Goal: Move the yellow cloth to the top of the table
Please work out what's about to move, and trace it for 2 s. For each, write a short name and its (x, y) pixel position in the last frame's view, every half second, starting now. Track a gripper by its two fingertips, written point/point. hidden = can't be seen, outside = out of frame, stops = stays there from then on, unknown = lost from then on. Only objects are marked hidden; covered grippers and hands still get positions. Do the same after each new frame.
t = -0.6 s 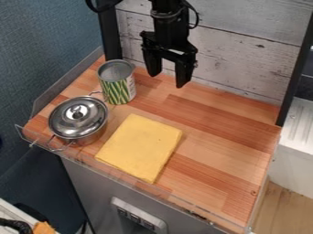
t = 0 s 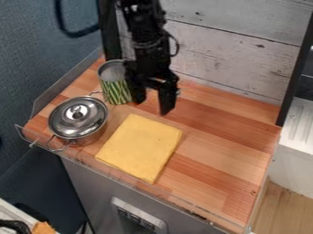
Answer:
yellow cloth: (140, 147) (140, 147) (152, 141) (177, 127) (199, 113)
black robot gripper: (140, 103)/(164, 115) (128, 132)/(155, 146) (139, 141)/(167, 156) (165, 125)/(193, 138) (186, 110)/(215, 121)

